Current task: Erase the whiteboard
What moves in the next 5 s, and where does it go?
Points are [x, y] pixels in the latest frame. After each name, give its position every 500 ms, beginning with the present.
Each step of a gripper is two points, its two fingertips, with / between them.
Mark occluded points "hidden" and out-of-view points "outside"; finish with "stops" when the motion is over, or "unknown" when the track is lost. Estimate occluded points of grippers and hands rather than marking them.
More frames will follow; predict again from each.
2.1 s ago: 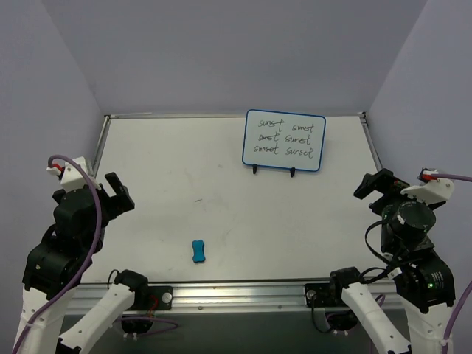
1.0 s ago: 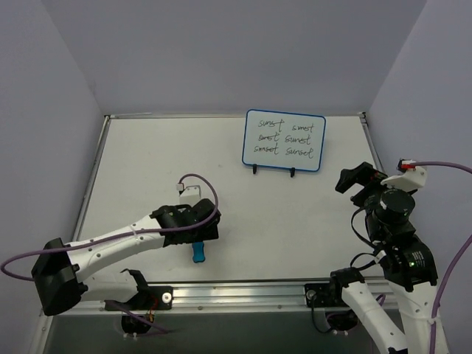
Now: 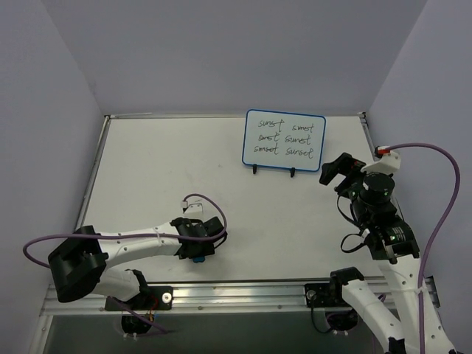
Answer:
blue-framed whiteboard: [284, 141] [284, 141] [284, 141] [284, 141] [284, 141] [284, 141] [284, 141] [284, 142] [283, 144] [279, 147] [270, 148]
robot's left gripper: [188, 252]/[206, 250] [195, 251]/[200, 250] [190, 219]/[197, 218] [181, 215]/[187, 215] [183, 218]/[190, 219] [184, 218]/[190, 219] [185, 219]/[191, 220] [185, 220]/[192, 221] [185, 220]/[192, 221] [188, 219]/[194, 220] [199, 204]/[205, 205]
robot's right gripper: [325, 164]/[352, 175] [322, 164]/[349, 174] [321, 145]/[342, 155] [323, 115]/[340, 116] [314, 130]/[323, 129] [312, 119]/[318, 119] [315, 118]/[318, 118] [317, 123]/[318, 123] [319, 129]/[320, 128] [317, 140]/[318, 140] [301, 150]/[302, 150]

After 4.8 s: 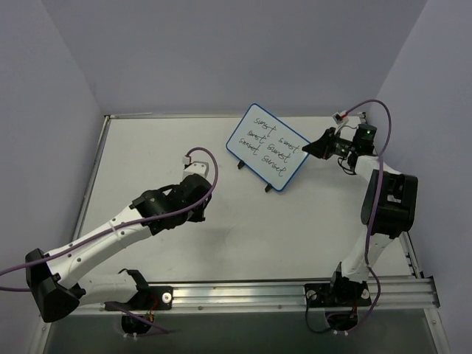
blue eraser: hidden hidden hidden hidden [282, 152] [291, 153] [298, 151] [288, 138] [277, 136] [287, 149] [295, 158]
blue-framed whiteboard: [268, 148] [272, 149] [274, 151] [277, 152] [276, 152] [276, 152] [276, 152] [276, 152] [277, 152] [277, 153] [280, 156]
robot's left gripper: [195, 209]/[201, 210] [202, 198]/[208, 199] [211, 188]/[218, 189] [234, 176]/[240, 178] [277, 152]/[282, 155] [289, 154]/[293, 156] [298, 153]/[303, 156] [289, 139]/[294, 141] [273, 133]/[277, 134] [286, 151]/[290, 153] [293, 159]/[298, 162]
robot's right gripper: [303, 148]/[304, 148] [304, 156]/[305, 155] [306, 158]/[307, 158] [309, 161]/[310, 161] [308, 161]/[309, 161] [306, 160]/[308, 160] [306, 160]/[308, 160] [305, 160]/[307, 160] [303, 162]/[304, 162] [305, 165]/[307, 165] [308, 168]/[310, 168]

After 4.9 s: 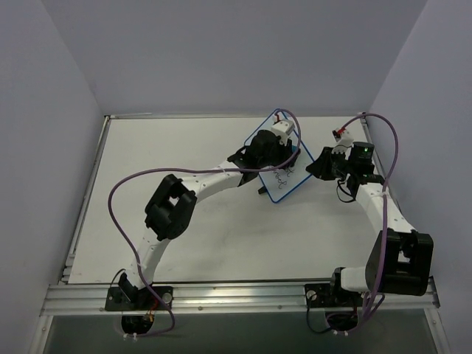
blue eraser: [294, 156] [301, 165] [284, 146] [276, 134] [271, 138] [261, 135] [257, 124] [263, 119] [275, 121] [287, 128] [284, 126]
blue-framed whiteboard: [280, 156] [280, 155] [282, 152] [285, 149] [289, 148] [285, 146] [281, 145] stops
robot's left gripper: [291, 157]/[295, 159] [300, 168]/[305, 171] [290, 148]/[294, 149] [274, 133]/[278, 134] [271, 136]/[275, 137] [255, 138]/[259, 139] [257, 119]/[261, 120] [258, 117]/[263, 118] [273, 119]/[277, 121] [289, 132]/[293, 134] [278, 124]/[283, 125]
robot's right gripper: [308, 168]/[310, 168] [308, 168]/[310, 168] [308, 164]/[310, 163] [306, 163]/[309, 163] [311, 161]/[313, 161] [312, 157]/[314, 156] stops

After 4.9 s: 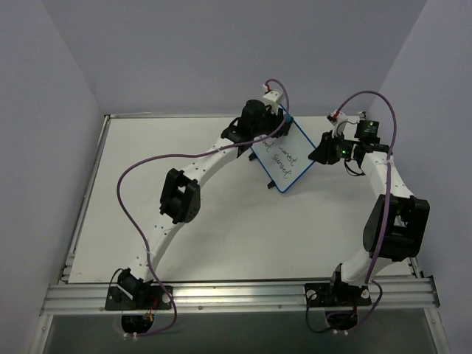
blue eraser: [286, 125] [271, 131] [263, 141] [271, 143] [269, 135] [260, 132] [268, 142] [287, 156] [285, 160] [262, 149] [261, 139]
robot's left gripper: [283, 125]/[287, 127] [260, 128]/[264, 129] [260, 144]/[264, 145] [275, 147]/[280, 148] [264, 130]/[268, 130] [259, 131]/[263, 131] [264, 142]/[268, 142] [291, 161]/[295, 161] [294, 164]/[298, 165] [259, 151]/[263, 151] [260, 142]/[264, 141]

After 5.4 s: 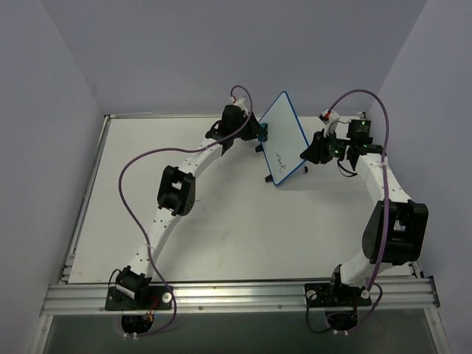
blue eraser: [263, 132] [255, 117] [258, 123] [266, 136] [280, 152] [279, 158] [271, 158] [282, 164] [289, 167] [278, 166] [274, 165]
robot's left gripper: [261, 133]/[265, 132] [254, 119]/[258, 118] [257, 119]/[261, 118] [265, 136]/[268, 136] [283, 155]/[286, 156] [279, 159]/[283, 160] [269, 157]/[273, 157] [280, 165]/[284, 166] [295, 172]/[299, 173] [273, 166]/[277, 166] [273, 167]/[278, 166]

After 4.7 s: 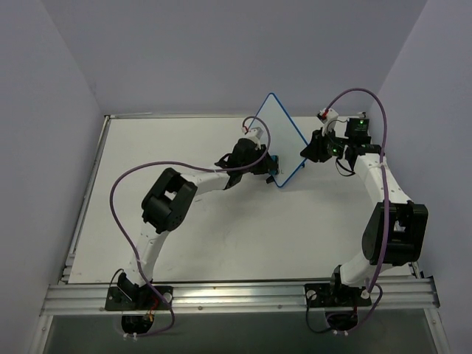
blue eraser: [273, 165] [274, 165] [280, 168] [282, 160] [264, 135] [247, 129] [244, 135] [233, 121] [216, 128] [205, 131] [204, 150]
robot's left gripper: [273, 166]/[277, 166] [274, 166]/[278, 166] [280, 168]/[284, 167] [294, 168]/[298, 168] [263, 134]/[267, 133] [244, 128]/[248, 126] [243, 136]/[247, 134] [235, 131]/[239, 130] [212, 129]/[217, 127] [202, 132]/[207, 130] [201, 151]/[206, 149]
robot's right gripper: [301, 154]/[303, 153] [301, 153]/[303, 152] [301, 152]/[303, 151] [300, 152]/[301, 151] [297, 151]/[298, 151] [298, 151]/[299, 150] [298, 151]/[299, 150] [298, 149]/[299, 148] [306, 149]/[307, 148] [310, 150]/[311, 150] [314, 150]/[320, 150]

